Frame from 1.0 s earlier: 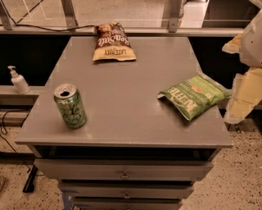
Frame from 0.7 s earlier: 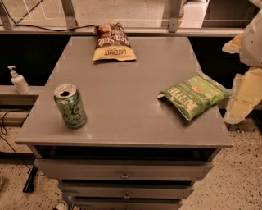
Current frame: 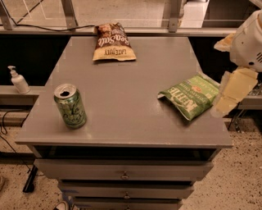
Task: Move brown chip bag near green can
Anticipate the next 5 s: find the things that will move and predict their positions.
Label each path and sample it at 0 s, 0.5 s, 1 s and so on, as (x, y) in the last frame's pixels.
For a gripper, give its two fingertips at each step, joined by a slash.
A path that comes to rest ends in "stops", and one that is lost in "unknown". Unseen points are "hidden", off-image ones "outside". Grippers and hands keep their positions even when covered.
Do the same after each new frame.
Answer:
robot gripper: (216, 114)/(215, 47) (189, 106)/(195, 45) (163, 98)/(174, 43) (158, 91)/(171, 38) (143, 73)/(163, 26) (129, 58)/(147, 22) (115, 54)/(133, 24) (111, 54)/(127, 27) (107, 55)/(122, 30) (112, 49)/(122, 33) (117, 43)/(122, 36)

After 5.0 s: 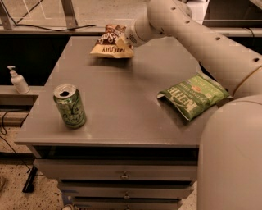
brown chip bag: (114, 43) (111, 47) (108, 52) (97, 63) (93, 70) (92, 75) (91, 77) (95, 80) stops
robot gripper: (117, 43)/(122, 36) (114, 46)/(120, 39) (111, 50)/(117, 42) (101, 61)/(107, 53) (96, 70)/(102, 62) (93, 75)/(99, 67) (92, 78)/(98, 69) (87, 90)/(103, 63) (95, 95)/(122, 54) (114, 87)/(144, 44) (132, 79)/(167, 34)

